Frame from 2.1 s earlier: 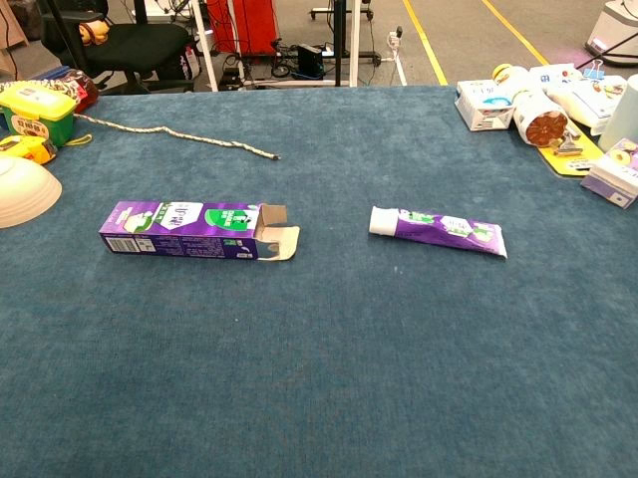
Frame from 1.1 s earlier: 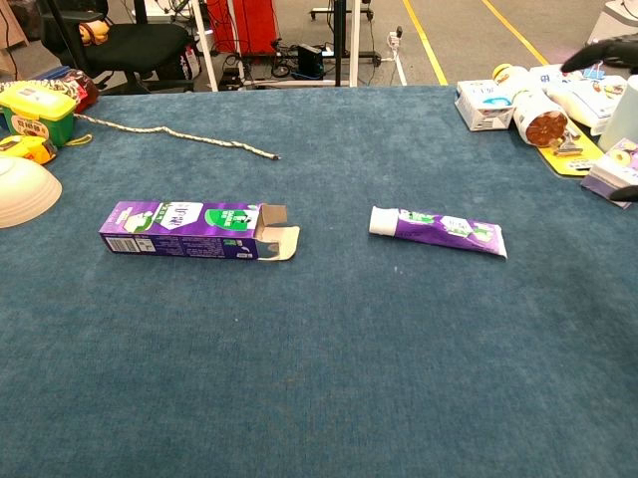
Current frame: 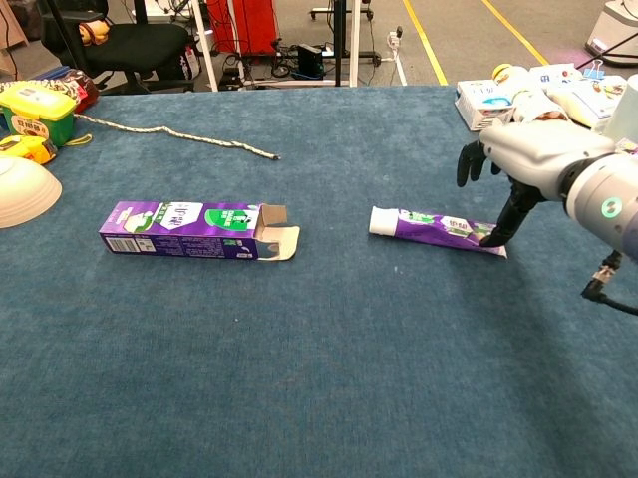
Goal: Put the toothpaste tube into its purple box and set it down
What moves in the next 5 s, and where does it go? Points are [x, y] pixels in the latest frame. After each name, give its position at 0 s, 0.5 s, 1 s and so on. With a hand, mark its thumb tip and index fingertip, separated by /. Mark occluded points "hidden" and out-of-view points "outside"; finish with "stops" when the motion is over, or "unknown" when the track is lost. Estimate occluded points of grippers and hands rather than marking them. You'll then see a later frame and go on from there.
purple toothpaste box: [192, 231] [192, 231] [192, 231] [192, 231] [192, 231] [192, 231] [192, 231] [192, 233] [240, 211] [297, 190] [320, 187]
purple toothpaste tube with white cap: [437, 230] [437, 230] [437, 229] [430, 220] [459, 192] [499, 176] [515, 176] [522, 178] [533, 175] [543, 170] [531, 177]
left robot hand: outside outside outside outside outside [124, 249]/[208, 154] [143, 249]/[217, 170] [154, 255]/[206, 200] [194, 230]/[247, 180] [248, 209]/[301, 157] [271, 207]/[320, 153]
right robot hand: [481, 243]/[461, 184] [466, 251]/[447, 205] [458, 252]/[446, 215] [447, 240]/[442, 206] [475, 209]/[471, 176] [516, 192]/[510, 159] [531, 192]/[524, 157] [539, 195]/[532, 160] [553, 194]/[545, 157] [566, 189]/[558, 150] [553, 196]/[543, 156]

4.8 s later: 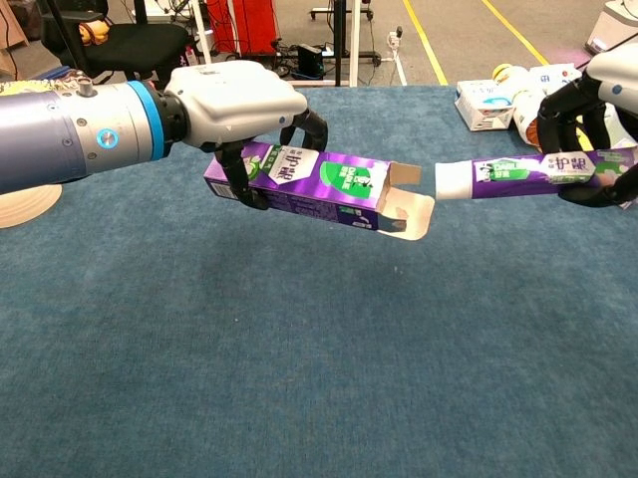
purple toothpaste box: [313, 187] [330, 186] [336, 185] [335, 187] [342, 186] [345, 187] [358, 187] [366, 185] [393, 175] [388, 154] [310, 165]
purple toothpaste tube with white cap: [538, 174] [519, 181] [509, 187] [505, 190] [500, 187] [504, 190] [471, 188] [447, 186] [411, 158] hidden hidden
left robot hand: [264, 206]/[313, 153] [282, 208]/[329, 153] [290, 208]/[335, 153] [289, 209]/[333, 155] [295, 211]/[338, 155] [301, 208]/[341, 153] [315, 212]/[352, 155] [326, 212]/[360, 155] [360, 225]/[375, 167] [361, 202]/[369, 144] [273, 195]/[300, 142]
right robot hand: [560, 193]/[551, 153] [541, 200]/[531, 160] [530, 206]/[519, 168] [525, 207]/[514, 170] [522, 208]/[510, 169] [524, 209]/[511, 172] [495, 210]/[475, 169] [476, 212]/[451, 168] [462, 161]/[401, 20] [519, 57]/[498, 0] [569, 112]/[558, 0]

